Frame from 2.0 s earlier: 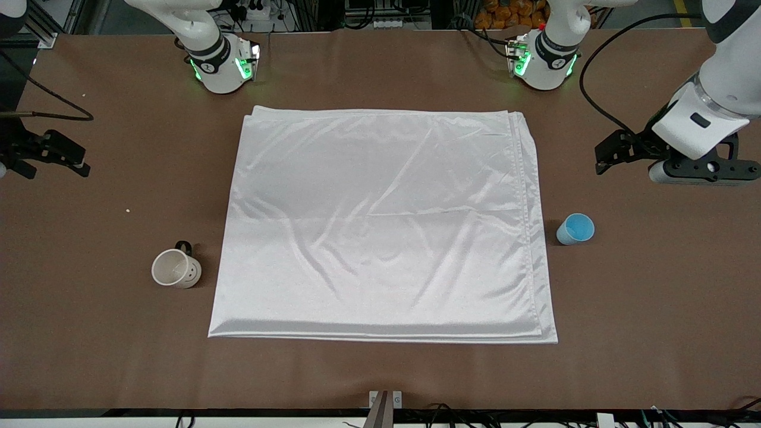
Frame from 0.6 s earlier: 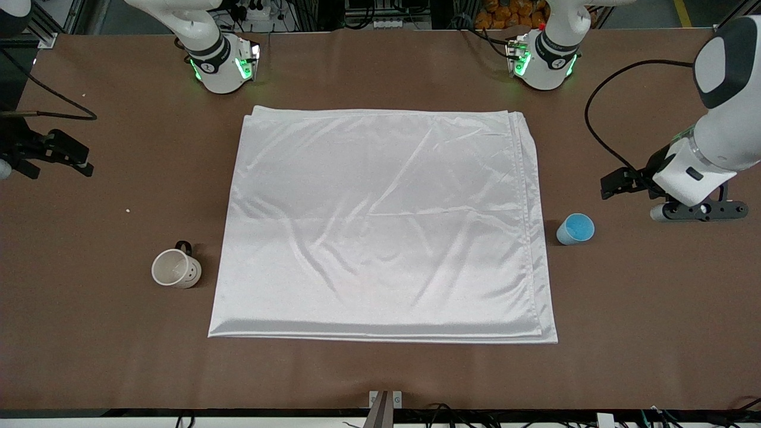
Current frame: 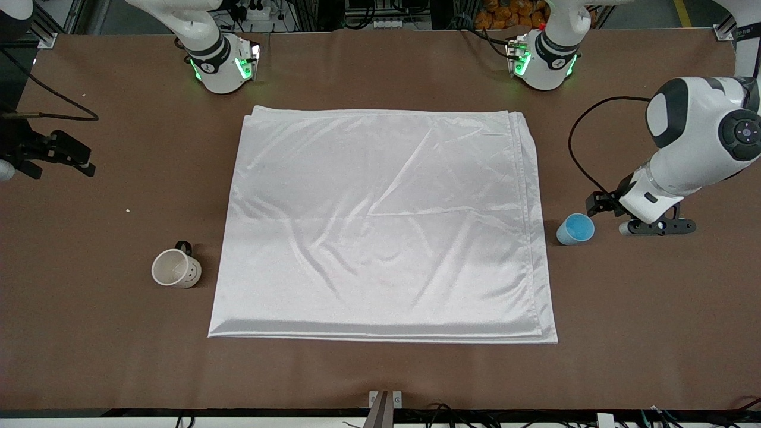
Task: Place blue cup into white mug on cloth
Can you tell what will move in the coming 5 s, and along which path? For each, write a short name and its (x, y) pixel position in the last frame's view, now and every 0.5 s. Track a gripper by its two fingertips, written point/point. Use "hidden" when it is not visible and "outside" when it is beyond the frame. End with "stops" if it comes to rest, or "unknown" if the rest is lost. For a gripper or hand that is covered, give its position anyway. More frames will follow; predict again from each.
white mug: (176, 266) (176, 266) (176, 266) (176, 266) (176, 266) (176, 266) (176, 267) (175, 270) (201, 268) (232, 266) (275, 256)
blue cup: (575, 229) (575, 229) (575, 229) (575, 229) (575, 229) (575, 229) (575, 230) (574, 232) (585, 233) (597, 234) (612, 230)
robot's left gripper: (590, 214)/(615, 213) (589, 219)/(593, 219) (590, 226)/(590, 226) (581, 229)/(587, 229) (566, 234)/(575, 234) (562, 234)/(573, 235) (561, 232)/(571, 233) (563, 232)/(566, 232) (566, 234)/(567, 234) (579, 238)/(581, 238) (606, 223)/(608, 223)
robot's right gripper: (42, 174)/(91, 172) (47, 171)/(95, 169) (65, 183)/(110, 180) (109, 207)/(147, 204) (142, 218)/(177, 216) (150, 232)/(183, 230) (156, 244)/(185, 242) (164, 253)/(186, 252) (172, 259)/(179, 259) (193, 255)/(200, 254) (279, 230)/(286, 230)

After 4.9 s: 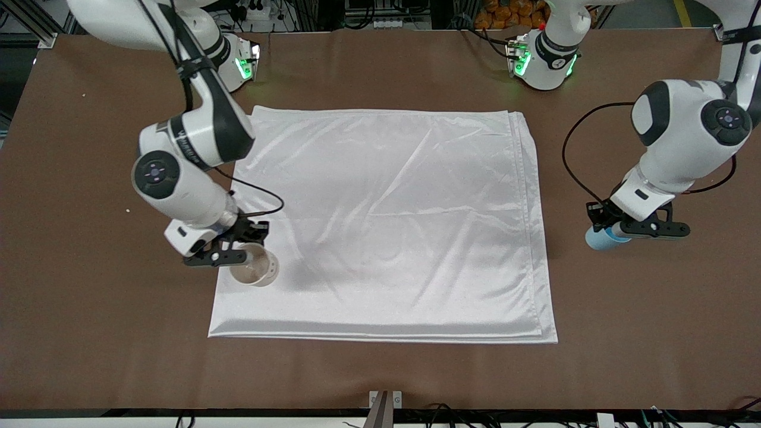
white mug: (254, 264) (333, 234) (377, 226) (385, 228) stops
blue cup: (606, 234) (628, 218) (629, 216) (625, 216) (622, 216) (572, 216) (523, 215) (473, 214) (436, 211) (398, 208) (388, 218)
robot's left gripper: (597, 229)/(598, 229) (618, 211)/(620, 211) (619, 209)/(620, 209) (614, 209)/(616, 209) (611, 209)/(612, 209) (585, 211)/(587, 211) (539, 211)/(540, 212) (460, 208)/(461, 208) (406, 206)/(408, 206) (384, 207)/(386, 207) (375, 213)/(377, 213)
robot's right gripper: (251, 241)/(258, 241) (327, 211)/(334, 210) (371, 205)/(378, 204) (381, 206)/(387, 205) (376, 209)/(388, 208) (361, 208)/(394, 207) (315, 201)/(353, 205) (244, 196)/(288, 199) (158, 201)/(206, 202) (106, 199)/(155, 198) (91, 194)/(138, 193)

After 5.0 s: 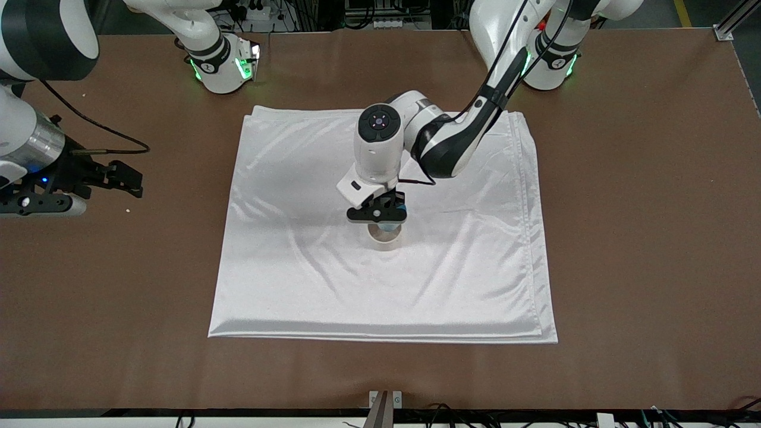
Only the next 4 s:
robot's left gripper: (375, 213)/(377, 213) (374, 219)/(375, 219) (367, 222)/(381, 222) (366, 228)/(398, 228) (413, 215)/(452, 211) (511, 190)/(553, 187) (568, 164)/(615, 162) (600, 152)/(651, 153) (600, 159)/(650, 160)
robot's right gripper: (91, 194)/(138, 193) (59, 193)/(107, 191) (40, 187)/(90, 187) (32, 177)/(84, 176) (40, 177)/(91, 175) stops

